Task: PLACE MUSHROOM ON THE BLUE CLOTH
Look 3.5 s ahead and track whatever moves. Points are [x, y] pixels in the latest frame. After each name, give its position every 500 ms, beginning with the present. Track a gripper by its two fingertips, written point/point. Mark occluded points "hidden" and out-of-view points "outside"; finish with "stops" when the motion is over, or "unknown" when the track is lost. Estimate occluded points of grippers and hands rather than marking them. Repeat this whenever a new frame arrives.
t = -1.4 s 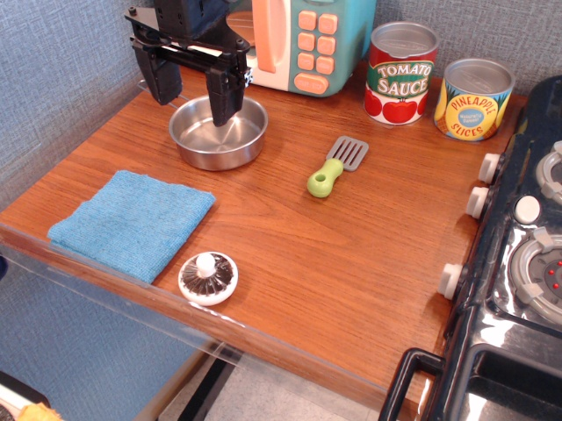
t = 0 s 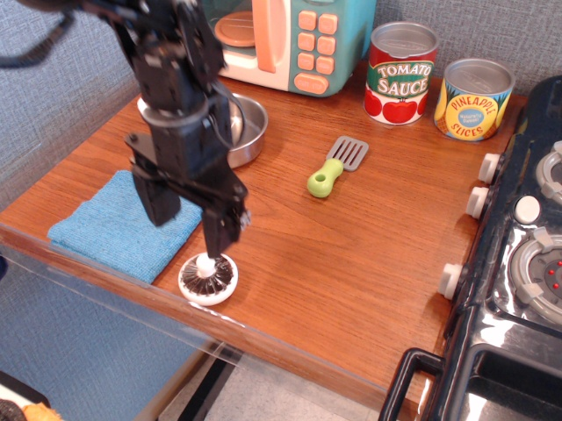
white toy mushroom with brown gills: [208, 279] [208, 279] [209, 280] [199, 242] [163, 201] [117, 196] [116, 220] [116, 220]
black robot gripper: [165, 218]/[220, 252] [181, 248]/[234, 286] [193, 273]/[216, 289] [184, 240]/[205, 249] [148, 201]/[169, 207] [98, 194]/[125, 201] [87, 201]/[131, 214] [88, 150]/[146, 172]

